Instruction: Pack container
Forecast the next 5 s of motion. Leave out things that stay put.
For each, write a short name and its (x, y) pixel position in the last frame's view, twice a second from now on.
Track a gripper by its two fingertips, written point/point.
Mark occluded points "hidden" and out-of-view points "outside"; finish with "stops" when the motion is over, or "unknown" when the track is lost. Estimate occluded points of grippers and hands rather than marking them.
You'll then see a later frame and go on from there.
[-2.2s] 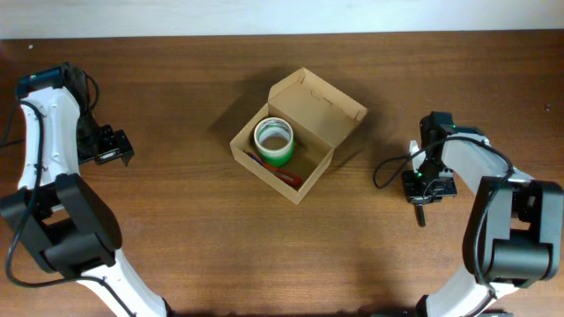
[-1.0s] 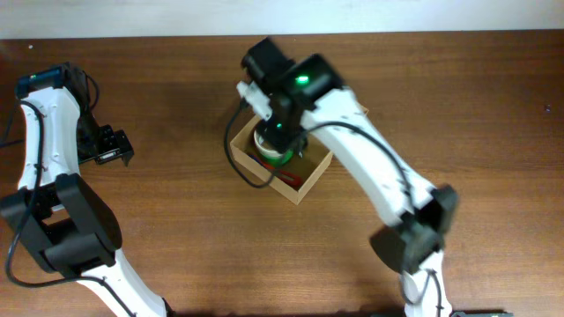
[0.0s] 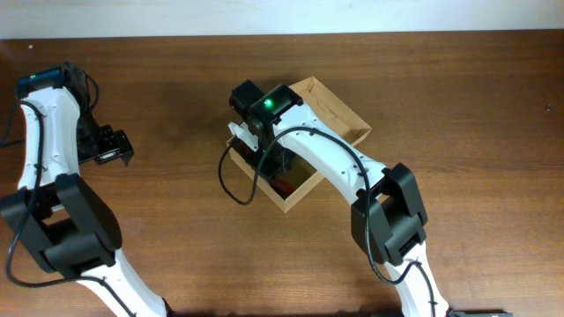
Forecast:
cardboard box: (298, 144) (298, 144) (298, 144) (298, 144) (281, 128) (279, 127) (277, 125) (277, 123) (270, 114) (259, 129) (258, 146)
green tape roll: hidden (272, 146) (272, 146) (272, 146) (265, 142) (264, 141) (262, 141) (262, 141) (254, 141) (248, 144) (248, 144)
red utility knife: (275, 179) (274, 178) (274, 178) (274, 178) (280, 168) (280, 167) (279, 165) (279, 165) (273, 165) (266, 166) (266, 166)
robot's left gripper: (81, 183)/(126, 166) (81, 183)/(126, 166) (121, 138)/(130, 134) (140, 71)/(140, 71) (144, 78)/(144, 78) (209, 93)/(209, 93) (230, 102)/(230, 102) (249, 90)/(249, 90) (243, 69)/(243, 69) (236, 65)/(236, 65) (225, 73)/(225, 73)
robot's right gripper: (266, 176)/(275, 166) (298, 110)/(313, 96) (416, 145)/(430, 146) (350, 148)/(353, 149) (326, 121)/(327, 121) (320, 118)/(322, 119) (324, 117)/(324, 117) (319, 113)/(319, 113) (307, 100)/(307, 100) (304, 91)/(304, 91) (294, 107)/(294, 107)

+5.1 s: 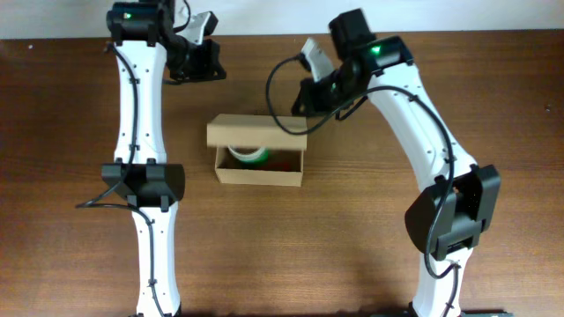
robot's left gripper: (226, 73)/(226, 73) (225, 92)/(225, 92) (220, 150)/(220, 150) (227, 163)/(227, 163) (213, 128)/(213, 128) (101, 66)/(129, 67) (68, 75)/(130, 75) stops
robot's right gripper: (294, 114)/(294, 114) (293, 149)/(293, 149) (299, 139)/(299, 139) (302, 160)/(302, 160) (327, 113)/(327, 113) (413, 69)/(427, 67) (417, 77)/(470, 76) (417, 77)/(470, 76) (417, 55)/(473, 53) (399, 182)/(448, 176) (386, 206)/(430, 198)

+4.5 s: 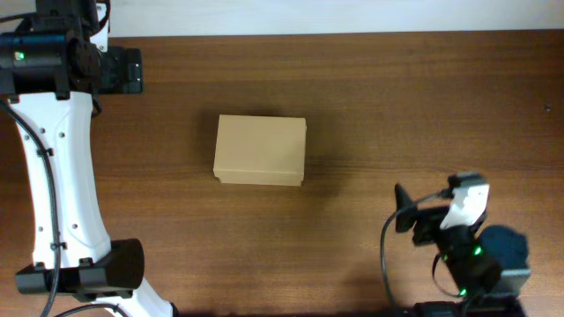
robot's left gripper: (68, 75)/(129, 75) (68, 75)/(129, 75) (68, 75)/(129, 75) (68, 75)/(129, 75) (70, 188)/(137, 186) (40, 198)/(111, 176) (106, 195)/(160, 184) (115, 203)/(166, 194) stops
robot's right gripper: (397, 187)/(446, 180) (386, 206)/(430, 199) stops

